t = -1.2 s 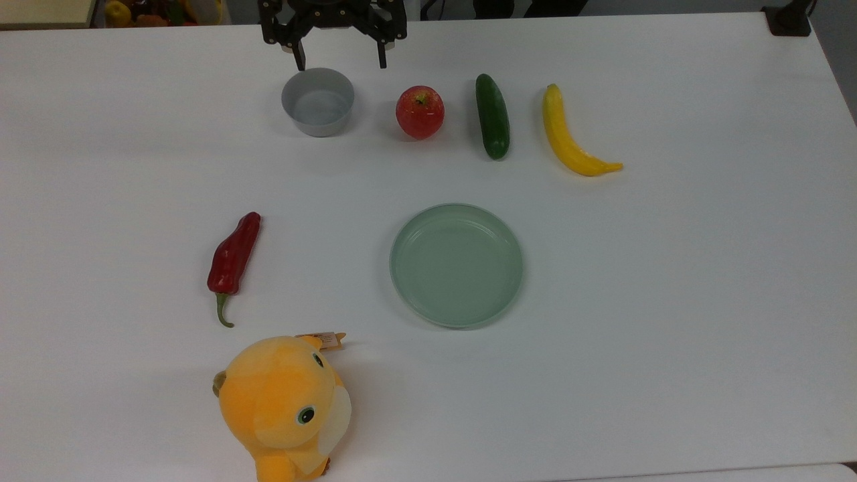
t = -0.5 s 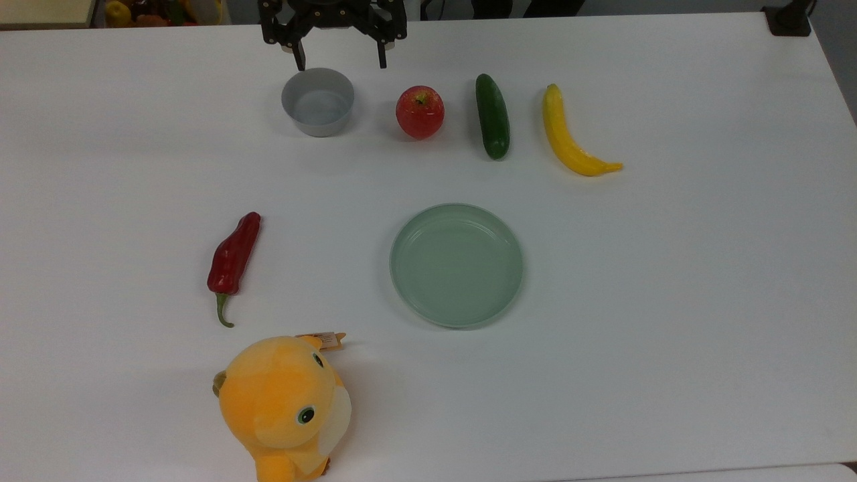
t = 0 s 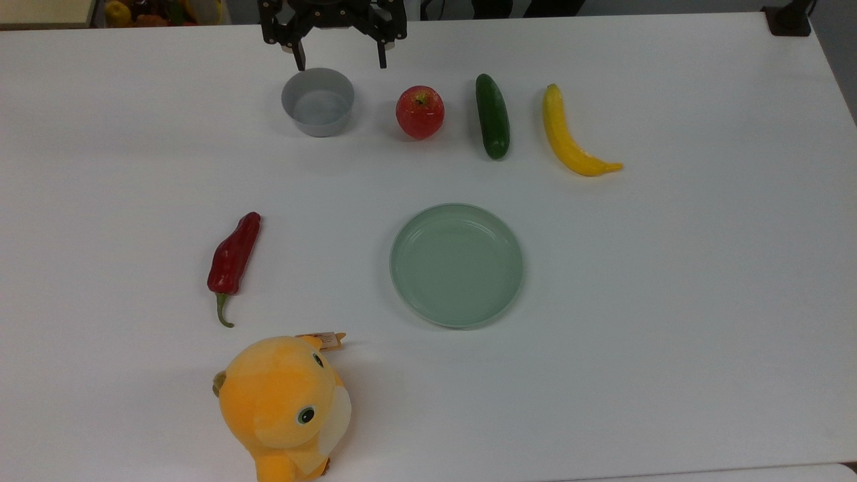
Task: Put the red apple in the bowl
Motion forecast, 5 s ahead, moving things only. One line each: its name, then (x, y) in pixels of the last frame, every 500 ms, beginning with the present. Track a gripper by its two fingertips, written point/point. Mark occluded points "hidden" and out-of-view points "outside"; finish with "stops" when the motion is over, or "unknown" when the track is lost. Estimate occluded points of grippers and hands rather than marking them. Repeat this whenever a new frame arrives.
gripper: (304, 66)/(379, 64) (304, 66)/(379, 64) (304, 66)/(379, 64) (304, 66)/(379, 64) (304, 66)/(379, 64) (304, 66)/(379, 64) (305, 68)/(379, 66) (305, 67)/(379, 65) (329, 47)/(394, 29) (376, 61)/(431, 40) (381, 80)/(433, 61)

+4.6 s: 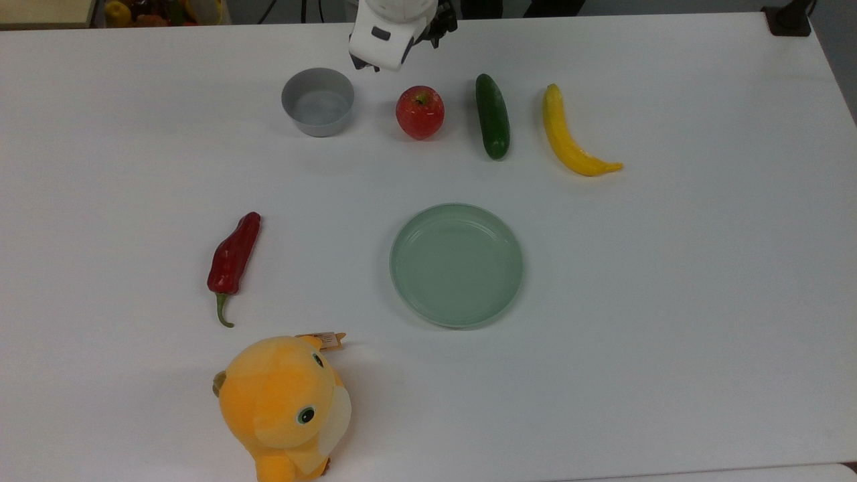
red apple: (420, 112) (420, 112) (422, 112) (427, 111) (424, 105) (395, 78) (344, 54) (310, 63) (313, 88) (316, 99) (315, 98)
gripper: (377, 65)/(431, 43) (385, 90)/(436, 71) (407, 108)/(456, 90) (407, 113)/(448, 99) (406, 108)/(443, 95) (380, 82)/(422, 70) (320, 54)/(368, 44) (280, 55)/(325, 44) (290, 92)/(331, 83) (294, 99)/(333, 90) (285, 97)/(338, 86)

